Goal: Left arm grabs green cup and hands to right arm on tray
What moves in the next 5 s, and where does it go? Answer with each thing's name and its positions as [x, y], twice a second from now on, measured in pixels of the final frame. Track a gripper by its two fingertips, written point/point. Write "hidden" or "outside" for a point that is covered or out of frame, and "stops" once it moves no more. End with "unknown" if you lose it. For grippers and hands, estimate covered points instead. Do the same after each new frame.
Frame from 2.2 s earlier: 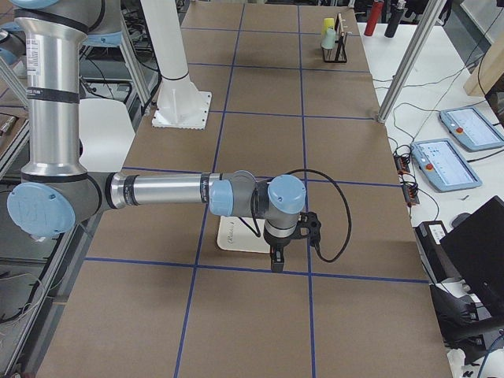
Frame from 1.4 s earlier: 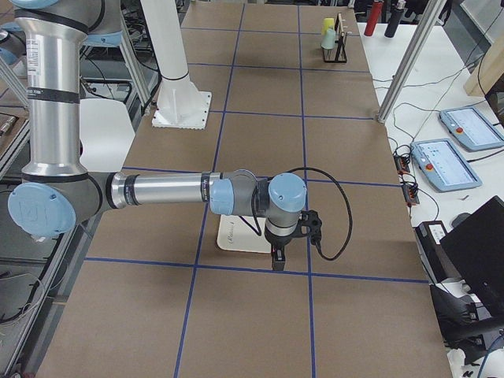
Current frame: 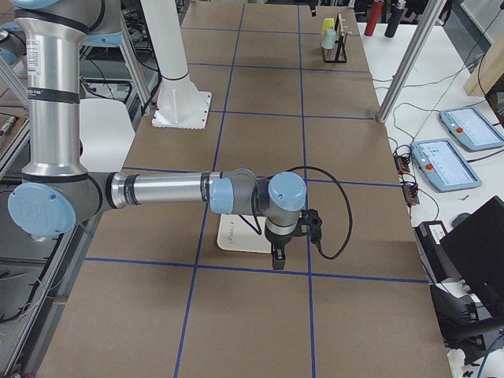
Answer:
robot's left gripper: [312, 13]/[313, 20] [316, 16]/[318, 24] [319, 19]/[322, 27] [320, 24]/[323, 33] [321, 29]/[324, 37] [322, 32]/[325, 41] [323, 34]/[326, 43] [325, 37]/[328, 45] stops

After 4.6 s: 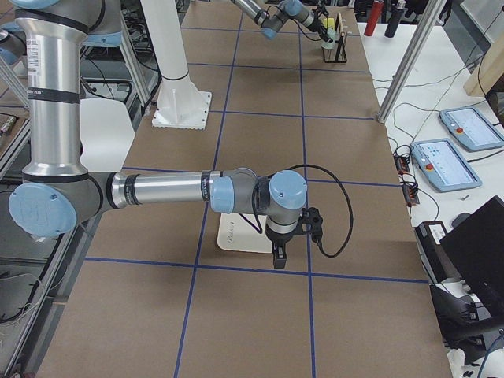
light green cup: [328, 39] [328, 39] [328, 39] [329, 38] [330, 37] [332, 31] [334, 25] [335, 20] stops
robot's left gripper: [327, 36]/[330, 45] [328, 35]/[332, 44] [329, 34]/[333, 43] [330, 35]/[333, 42] [332, 33]/[335, 39] [334, 29]/[337, 35] [336, 25]/[338, 31] [336, 14]/[339, 20] [336, 12]/[339, 18] [338, 13]/[340, 18] [338, 18]/[343, 19]

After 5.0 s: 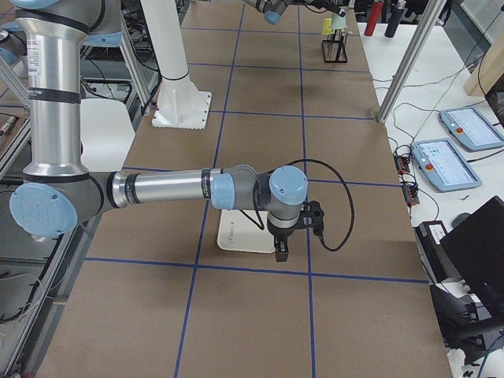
light green cup: [338, 19] [330, 31] [322, 44] [315, 54] [314, 53] [313, 52] [309, 46] [304, 42] [298, 39] [293, 37] [291, 37]
robot's left gripper: [338, 18]/[342, 20] [330, 35]/[336, 33] [320, 47]/[327, 43] [313, 58]/[320, 50] [311, 58]/[318, 48] [311, 56]/[318, 47] [309, 51]/[316, 40] [305, 48]/[312, 37] [299, 44]/[307, 32] [293, 46]/[300, 34] [291, 44]/[299, 32]
robot's right gripper: [276, 228]/[279, 255] [282, 222]/[286, 249] [283, 216]/[288, 243] [286, 212]/[292, 238] [293, 195]/[299, 221] [321, 149]/[328, 175] [324, 107]/[322, 131] [312, 73]/[308, 98] [298, 55]/[295, 80] [285, 42]/[285, 66] [281, 45]/[283, 67]

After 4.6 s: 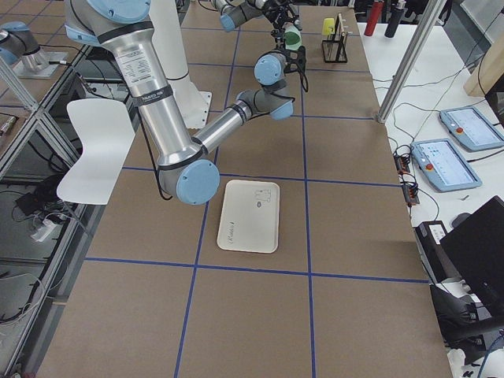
light green cup: [292, 36] [290, 37] [288, 38] [286, 40] [283, 41] [280, 43] [278, 44] [276, 45] [275, 45] [276, 47] [280, 52]
robot's left gripper: [292, 46]/[300, 34] [291, 44]/[299, 32] [289, 48]/[297, 36] [287, 50]/[295, 38] [283, 53]/[292, 41] [280, 55]/[289, 43] [279, 55]/[288, 44] [278, 56]/[287, 45] [277, 57]/[286, 46] stops
robot's right gripper: [283, 42]/[284, 66] [281, 46]/[283, 67] [280, 47]/[282, 64] [279, 49]/[280, 62] [279, 51]/[280, 61] [279, 52]/[280, 61] [279, 54]/[280, 61] [279, 54]/[280, 61] stops

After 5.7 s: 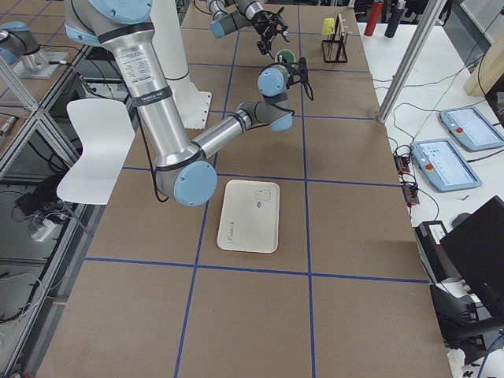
light green cup: [285, 59] [304, 79] [314, 118] [304, 158] [288, 180] [272, 188] [255, 197] [249, 203] [247, 206] stops
robot's left gripper: [275, 60]/[288, 45] [276, 61]/[288, 46] [283, 63]/[291, 53] [297, 55]/[302, 51] stops
robot's right gripper: [287, 70]/[287, 71] [307, 89]/[307, 90] [316, 127]/[316, 128] [304, 167]/[305, 168] [280, 201]/[281, 202] [260, 207]/[260, 208] [254, 202]/[254, 203] [250, 208]/[251, 209] [250, 211]/[250, 212] [248, 204]/[253, 220] [252, 192]/[257, 214]

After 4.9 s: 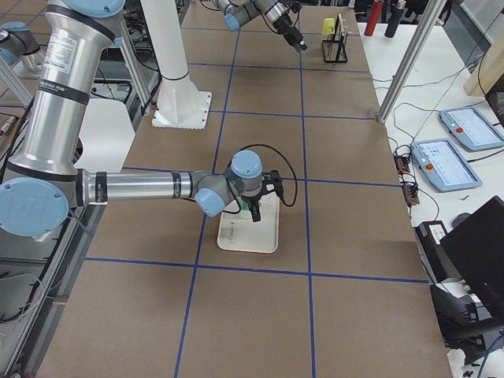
robot's left gripper: [300, 54]/[305, 52] [302, 52]/[307, 51] [310, 43]/[314, 47] [313, 28]/[316, 34] [305, 9]/[304, 16] outside/[289, 5] outside outside stops
robot's right gripper: [250, 196]/[256, 217] [265, 186]/[270, 209] [288, 188]/[295, 210] [290, 195]/[298, 217] [287, 201]/[295, 224] [283, 210]/[289, 235] [279, 211]/[283, 236] [276, 213]/[279, 239] [270, 222]/[270, 249] [267, 227]/[267, 255] [269, 226]/[269, 254]

